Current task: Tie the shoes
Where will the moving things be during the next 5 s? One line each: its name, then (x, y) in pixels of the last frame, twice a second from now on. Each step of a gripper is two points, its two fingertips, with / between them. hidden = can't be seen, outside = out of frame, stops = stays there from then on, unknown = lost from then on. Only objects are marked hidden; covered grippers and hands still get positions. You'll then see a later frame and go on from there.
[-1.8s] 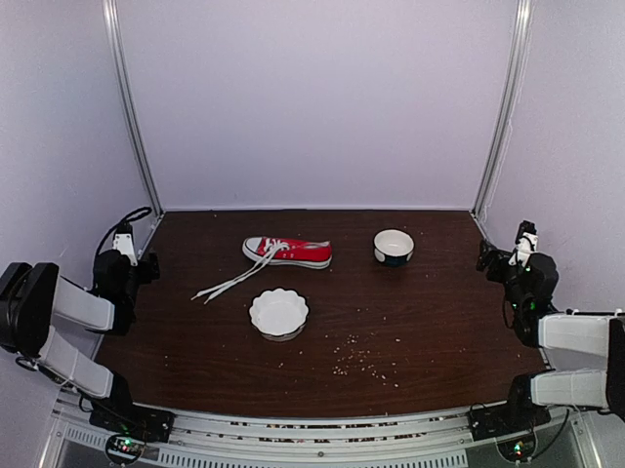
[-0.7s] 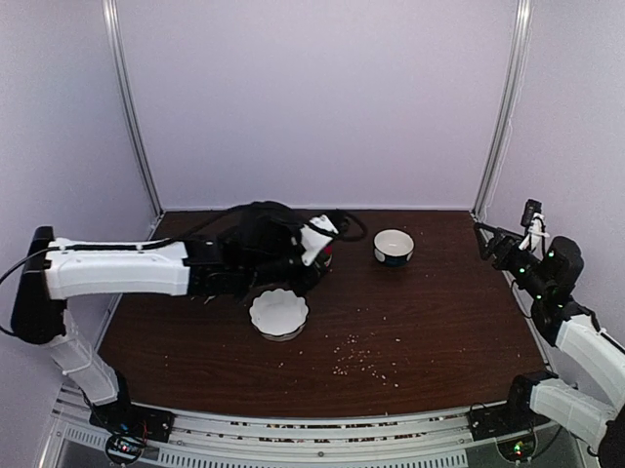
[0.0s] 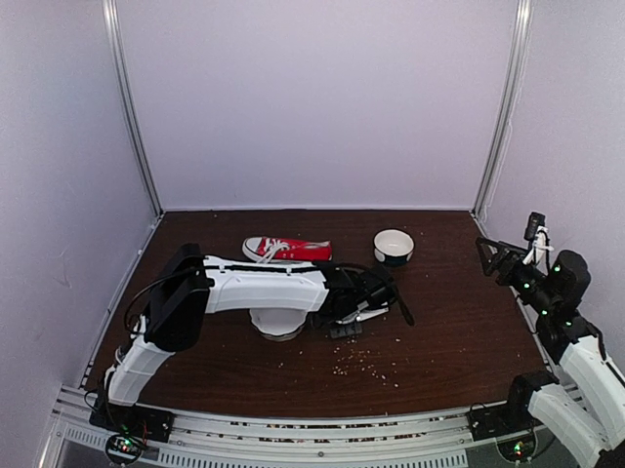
white scalloped bowl: (279, 314) (274, 314) (253, 315) (201, 317) (160, 321) (139, 322) (133, 323) stops
left gripper: (352, 335)/(333, 337) (324, 321)/(309, 324) (302, 329)/(288, 330) (242, 326)/(230, 323) (200, 328)/(188, 321) (176, 324)/(164, 315) (174, 308)/(163, 303) (200, 267)/(191, 273) (215, 234)/(209, 246) stops
right gripper: (478, 239)/(486, 274) (479, 242)/(488, 277) (479, 243)/(487, 279) (480, 240)/(488, 276) (486, 235)/(494, 273) (493, 232)/(500, 274) (494, 232)/(501, 274) (479, 211)/(492, 252) (369, 207)/(378, 231) (314, 223)/(315, 239) (316, 235)/(316, 246)

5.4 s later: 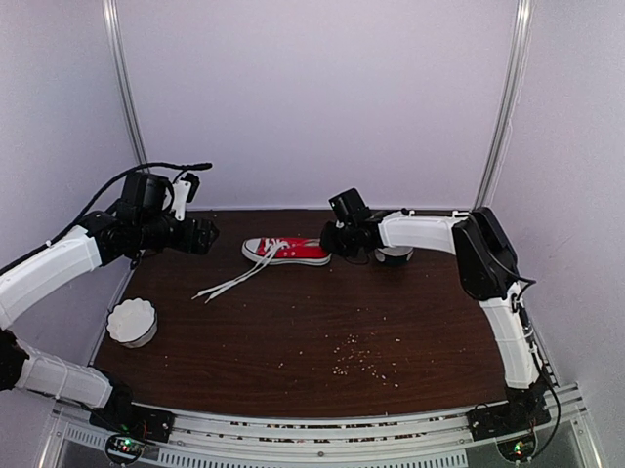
red canvas sneaker: (287, 251) (291, 257) (311, 331) (304, 358) (292, 338) (285, 326) (286, 326) (297, 327) (306, 329) stops
white shoelace: (247, 272) (251, 274) (292, 345) (319, 392) (313, 375) (307, 358) (307, 358) (315, 357) (321, 356) stops
left gripper: (219, 232)/(212, 245) (231, 241)/(224, 251) (245, 250)/(238, 257) (247, 250)/(241, 257) (253, 269)/(246, 276) (260, 293)/(253, 300) (270, 313)/(263, 318) (281, 315)/(274, 319) (289, 313)/(283, 317) (270, 269)/(263, 276) (254, 244)/(248, 252)
right gripper: (321, 240)/(321, 246) (328, 249)/(329, 254) (339, 294)/(341, 299) (320, 300)/(324, 304) (300, 279)/(305, 283) (293, 270)/(298, 275) (320, 290)/(325, 301) (319, 298)/(324, 307) (321, 302)/(325, 311) (335, 353)/(347, 360) (330, 410)/(349, 417)

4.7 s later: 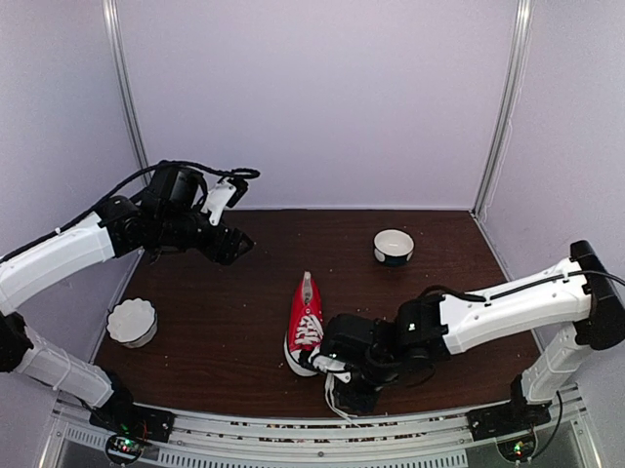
white shoelace: (321, 356) (321, 356) (321, 356) (323, 348) (317, 337) (313, 331) (313, 331) (312, 329) (310, 327) (310, 324) (310, 317)
left gripper: (254, 243)/(247, 251) (255, 245)/(248, 253) (256, 249)/(250, 256) (256, 250)/(251, 256) (272, 251)/(278, 284) (279, 257)/(285, 282) (280, 257)/(282, 268) (279, 253)/(279, 258) (275, 249)/(276, 254) (273, 248)/(274, 253) (282, 264)/(283, 269)
right gripper: (342, 406)/(357, 411) (319, 414)/(342, 422) (331, 422)/(341, 425) (331, 355)/(336, 358) (294, 278)/(296, 282) (276, 255)/(279, 260) (279, 260)/(281, 265) (300, 296)/(307, 304) (333, 383)/(350, 393) (360, 392)/(369, 397) (353, 314)/(358, 320)

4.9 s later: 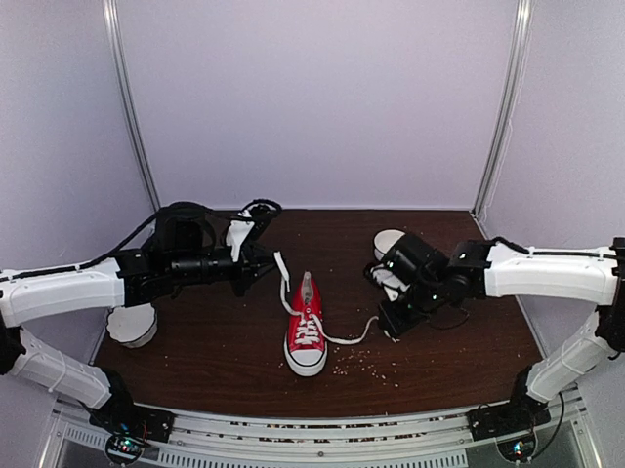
white shoelace: (312, 318) (303, 316) (292, 323) (287, 326) stops
left gripper: (277, 255)/(278, 260) (296, 288)/(296, 293) (301, 294)/(301, 299) (288, 303)/(287, 308) (281, 299)/(280, 303) (279, 295)/(277, 301) (279, 297)/(274, 308) (278, 318)/(267, 330) (280, 324)/(267, 335) (283, 327)/(269, 338) (283, 329)/(268, 338)
right gripper: (383, 326)/(389, 332) (267, 278)/(271, 283) (268, 282)/(273, 291) (292, 265)/(297, 271) (287, 278)/(293, 286) (278, 290)/(284, 299) (281, 289)/(284, 295) (282, 288)/(285, 293) (287, 294)/(290, 299) (289, 300)/(292, 305) (290, 303)/(293, 308)

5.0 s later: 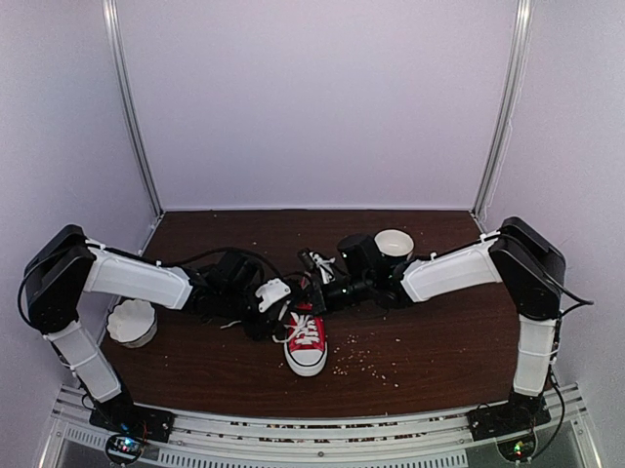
white shoelace: (287, 327) (287, 326) (290, 325) (291, 325) (292, 324) (293, 322) (292, 320) (293, 320) (296, 325) (301, 327) (305, 325)
left gripper: (283, 329)/(268, 338) (274, 323)/(255, 337) (278, 333)/(258, 344) (282, 335)/(262, 345) (282, 330)/(268, 338) (279, 326)/(270, 331) (273, 316)/(265, 323) (274, 312)/(267, 318) (280, 319)/(273, 324) (290, 327)/(282, 331) (299, 319)/(292, 323)
right gripper: (290, 303)/(293, 308) (288, 302)/(291, 306) (289, 289)/(292, 294) (291, 285)/(293, 290) (292, 283)/(295, 288) (293, 282)/(296, 287) (292, 283)/(295, 288) (295, 291)/(298, 296) (304, 316)/(308, 323) (322, 330)/(329, 337) (328, 330)/(336, 339)

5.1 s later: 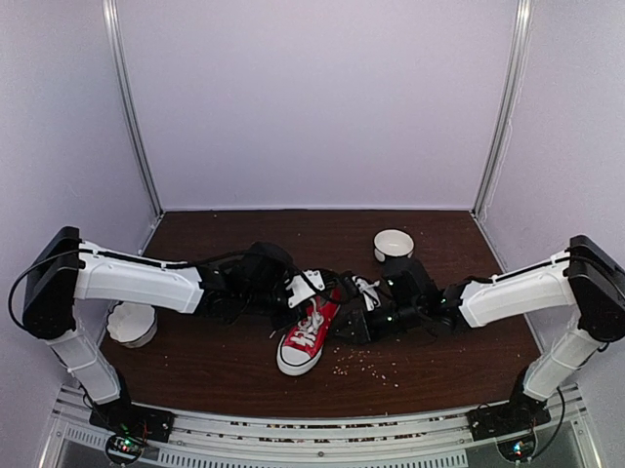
right gripper: (329, 331)/(338, 339) (321, 336)/(330, 349) (311, 337)/(319, 350) (304, 331)/(311, 343) (300, 327)/(307, 337) (304, 327)/(310, 336) (319, 327)/(324, 336) (330, 326)/(334, 332) (337, 321)/(340, 326) (329, 313)/(331, 318) (322, 312)/(325, 317)

